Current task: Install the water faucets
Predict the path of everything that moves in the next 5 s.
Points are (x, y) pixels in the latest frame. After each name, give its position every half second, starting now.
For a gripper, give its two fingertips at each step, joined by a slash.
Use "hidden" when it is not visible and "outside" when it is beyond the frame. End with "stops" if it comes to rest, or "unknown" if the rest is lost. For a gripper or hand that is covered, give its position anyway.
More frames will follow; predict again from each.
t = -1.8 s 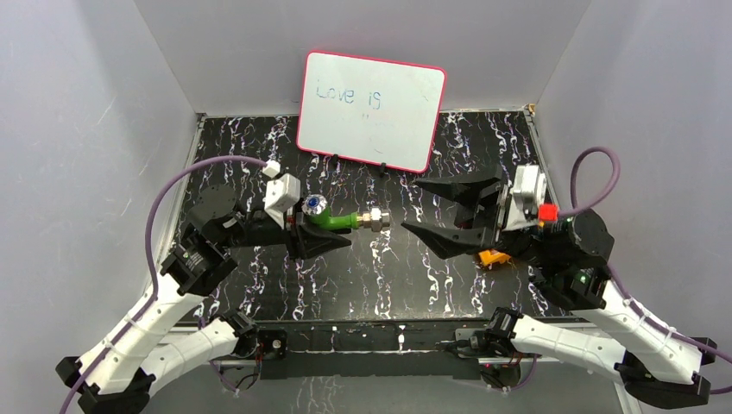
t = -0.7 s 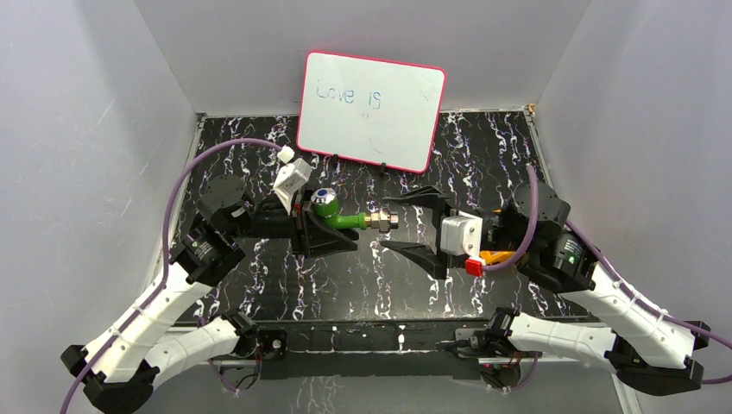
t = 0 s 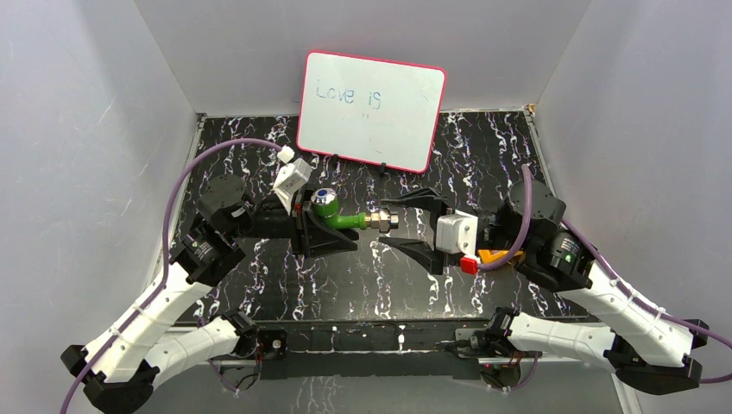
green faucet with chrome knob: (337, 214) (337, 214) (335, 215) (333, 218) (331, 221) (329, 222) (333, 214) (362, 251) (406, 327) stops
silver hex nut fitting: (385, 221) (385, 221) (383, 224) (380, 227) (378, 230) (379, 228) (379, 219) (350, 267) (299, 339) (296, 339) (292, 340)
robot's left gripper: (358, 238)/(358, 244) (358, 238)/(358, 245) (357, 239)/(357, 246) (353, 239)/(353, 247) (351, 234)/(351, 243) (350, 232)/(350, 241) (352, 228)/(352, 235) (351, 226)/(351, 226) (332, 213)/(333, 214) (317, 218)/(325, 223) (289, 238)/(315, 238)
robot's right gripper: (378, 238)/(380, 203) (377, 233)/(378, 207) (372, 236)/(374, 209) (368, 238)/(370, 215) (365, 236)/(368, 218) (364, 237)/(366, 212) (379, 244)/(383, 204) (368, 232)/(378, 193) (379, 225)/(399, 200) (387, 238)/(410, 222) (388, 279)/(416, 273)

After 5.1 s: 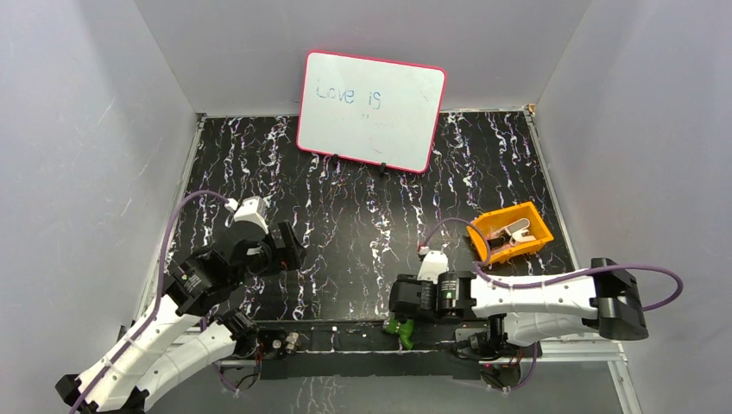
green faucet with chrome knob: (400, 329) (400, 329) (399, 316) (399, 284) (396, 275) (396, 274) (395, 266) (397, 255) (399, 243) (400, 234) (396, 222)
silver hex nut fitting: (292, 340) (292, 340) (292, 340) (292, 340) (292, 340) hidden hidden hidden hidden (367, 294) (367, 294)
robot's left gripper: (274, 256)/(305, 250) (271, 273)/(302, 265) (272, 294)/(302, 283) (276, 316)/(309, 310) (284, 333)/(311, 332) (284, 342)/(301, 342) (316, 318)/(330, 321) (340, 277)/(352, 283) (345, 254)/(369, 270) (371, 238)/(393, 257) (394, 229)/(404, 237)
robot's right gripper: (401, 311)/(431, 314) (401, 310)/(423, 316) (410, 313)/(414, 314) (410, 263)/(413, 264) (400, 259)/(403, 259) (399, 259)/(403, 259) (399, 251)/(403, 251) (414, 246)/(417, 248) (419, 243)/(421, 246) (411, 227)/(412, 231) (402, 224)/(403, 227)

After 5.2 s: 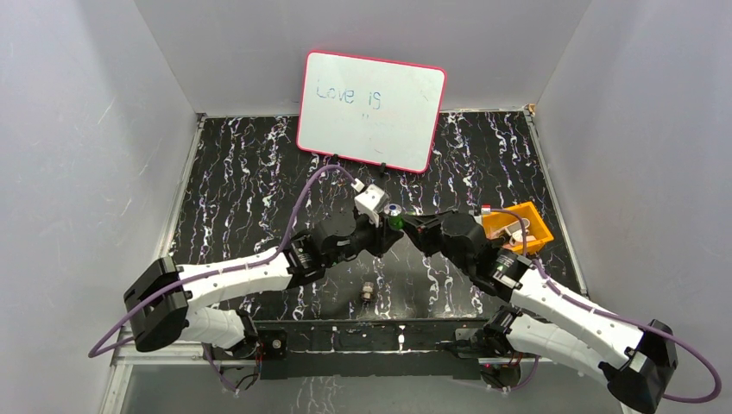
green faucet with chrome knob: (395, 218) (387, 220) (378, 235) (375, 251) (376, 252) (372, 242) (370, 237) (371, 240) stops
robot's left gripper: (398, 228)/(401, 231) (386, 227)/(390, 231) (384, 251)/(386, 257) (380, 264)/(381, 271) (378, 264)/(379, 271) (379, 256)/(381, 267) (384, 254)/(385, 269) (382, 260)/(383, 274) stops
robot's right gripper: (402, 220)/(403, 223) (410, 202)/(420, 216) (388, 235)/(396, 209) (385, 267)/(386, 240) (386, 270)/(387, 245) (382, 259)/(383, 248) (378, 256)/(379, 246) (384, 257)/(384, 246) (382, 260)/(382, 249) (383, 263)/(382, 252) (396, 265)/(397, 237)

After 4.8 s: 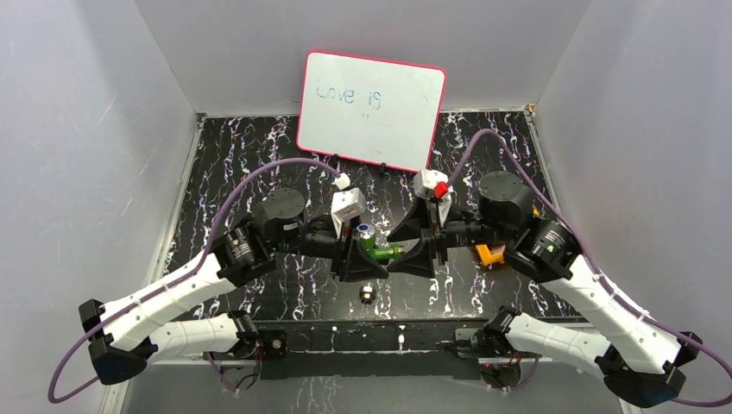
green faucet with chrome knob: (374, 245) (372, 246) (369, 247) (368, 246) (331, 233) (299, 231) (304, 233) stops
silver hex nut fitting: (367, 294) (367, 294) (367, 294) (367, 294) (367, 294) (367, 294) (367, 296) (367, 295) (367, 281) (366, 268) (367, 267)
robot's left gripper: (388, 263)/(389, 273) (386, 264)/(386, 274) (384, 264)/(384, 274) (380, 264)/(381, 274) (333, 240)/(339, 249) (312, 242)/(319, 249) (316, 244)/(323, 251) (315, 244)/(322, 252) (314, 244)/(321, 251) (318, 243)/(326, 250) (320, 243)/(328, 250)
robot's right gripper: (386, 267)/(386, 240) (393, 264)/(394, 240) (385, 261)/(385, 250) (383, 262)/(384, 249) (392, 246)/(406, 234) (372, 287)/(397, 285) (357, 285)/(379, 285) (359, 290)/(372, 290) (362, 265)/(374, 260) (356, 256)/(366, 247) (354, 265)/(374, 246)

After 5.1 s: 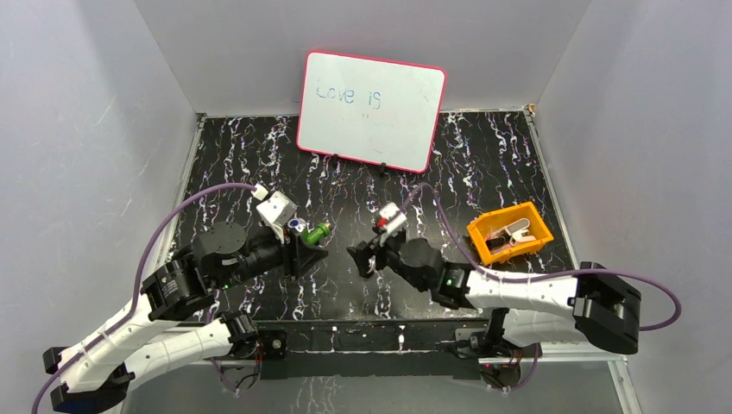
green faucet with chrome knob: (308, 232) (305, 233) (306, 234) (309, 234) (312, 235) (320, 237) (320, 237) (338, 241) (345, 245) stops
silver hex nut fitting: (367, 268) (367, 268) (367, 268) (367, 268) (367, 268) (367, 268) hidden hidden hidden (411, 235) (406, 238)
robot's left gripper: (320, 243)/(328, 250) (318, 243)/(325, 250) (319, 244)/(326, 251) (320, 245)/(327, 252) (324, 247)/(330, 254) (330, 250)/(337, 256) (331, 250)/(337, 257) (349, 256)/(354, 263) (363, 260)/(365, 270) (367, 267)/(366, 278) (369, 262)/(369, 273)
robot's right gripper: (348, 246)/(372, 228) (350, 263)/(380, 250) (361, 270)/(387, 258) (358, 274)/(382, 265) (358, 271)/(376, 265) (360, 270)/(374, 266) (364, 270)/(378, 266) (378, 223)/(392, 217) (393, 231)/(399, 212) (396, 247)/(396, 222) (391, 256)/(388, 231)

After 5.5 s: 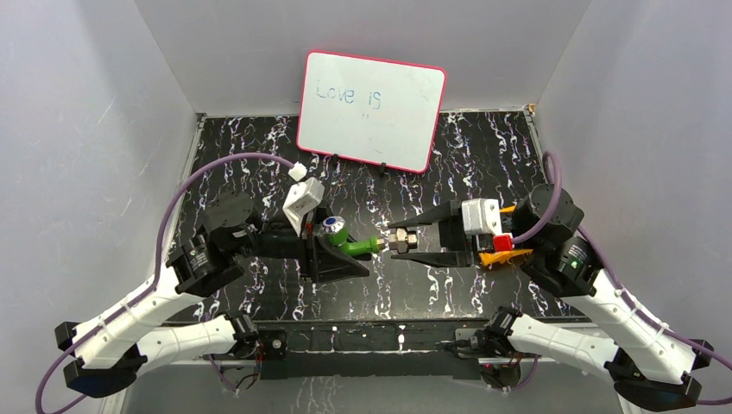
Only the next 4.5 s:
green faucet with chrome knob: (348, 240) (348, 238) (348, 239) (349, 241) (350, 244) (351, 240) (348, 233) (347, 231) (337, 229) (341, 226)
silver hex nut fitting: (403, 240) (400, 237) (400, 236) (399, 240) (399, 245) (399, 248) (398, 234) (398, 227) stops
robot's left gripper: (371, 259)/(370, 270) (374, 255)/(372, 267) (375, 257)/(373, 268) (374, 259)/(373, 270) (374, 261)/(373, 272) (375, 260)/(374, 268) (372, 252)/(372, 260) (370, 253)/(371, 260) (362, 247)/(363, 255) (366, 244)/(367, 251)
robot's right gripper: (391, 253)/(389, 227) (388, 248)/(387, 221) (386, 248)/(384, 223) (386, 254)/(383, 228) (387, 258)/(383, 233) (387, 261)/(382, 235) (384, 245)/(383, 220) (385, 235)/(386, 211) stops

